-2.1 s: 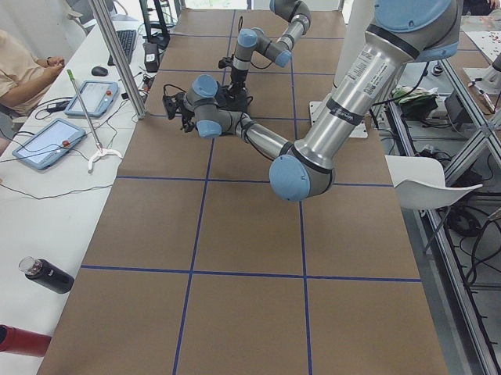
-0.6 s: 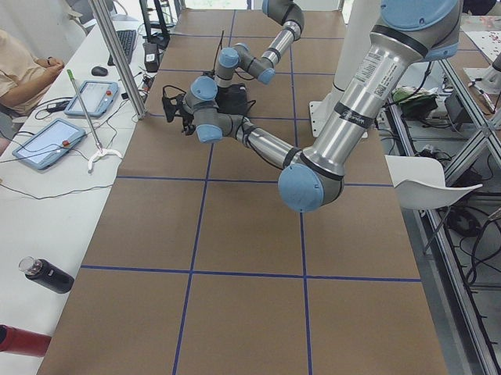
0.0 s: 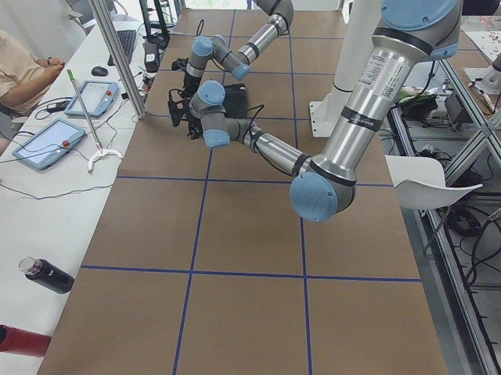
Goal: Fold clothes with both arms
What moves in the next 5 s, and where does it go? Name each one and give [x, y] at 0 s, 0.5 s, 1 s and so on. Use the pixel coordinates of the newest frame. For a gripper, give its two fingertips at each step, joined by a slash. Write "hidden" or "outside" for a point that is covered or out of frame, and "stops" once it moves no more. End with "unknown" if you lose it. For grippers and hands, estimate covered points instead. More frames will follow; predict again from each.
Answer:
robot's left gripper: [189, 134]/[183, 114] [190, 135]/[185, 115] [188, 135]/[183, 114] [185, 136]/[181, 114] [187, 138]/[182, 116] [188, 138]/[184, 116] [188, 138]/[184, 116] [189, 134]/[184, 113] [190, 130]/[186, 108] [194, 124]/[189, 102] [193, 125]/[189, 104]
robot's right gripper: [184, 103]/[184, 103] [184, 98]/[184, 98] [212, 108]/[212, 108] [211, 114]/[211, 114] [190, 115]/[190, 115] [175, 100]/[175, 100] [196, 88]/[196, 88] [210, 95]/[210, 95] [198, 95]/[198, 95] [184, 92]/[184, 92] [183, 68]/[183, 68]

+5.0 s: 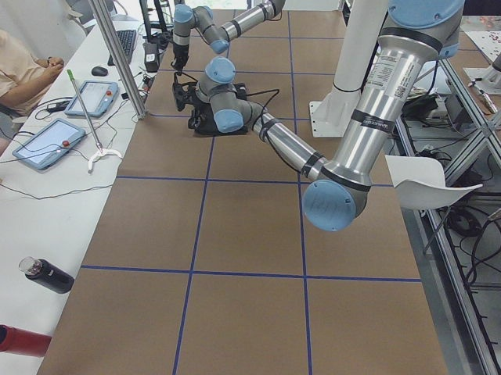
robot's left gripper: [193, 126]/[189, 104] [189, 144]/[193, 124] [181, 166]/[192, 148] [180, 183]/[196, 167] [184, 202]/[202, 184] [197, 209]/[212, 187] [184, 206]/[200, 185] [184, 198]/[202, 177] [193, 202]/[210, 180] [200, 210]/[215, 188] [201, 227]/[215, 203]
robot's right gripper: [184, 65]/[184, 65] [207, 39]/[207, 39] [226, 24]/[226, 20] [235, 12]/[232, 3] [239, 12]/[237, 5] [240, 11]/[238, 4] [238, 10]/[235, 2] [241, 10]/[239, 2] [250, 10]/[247, 3] [255, 10]/[254, 4] [259, 6]/[259, 0]

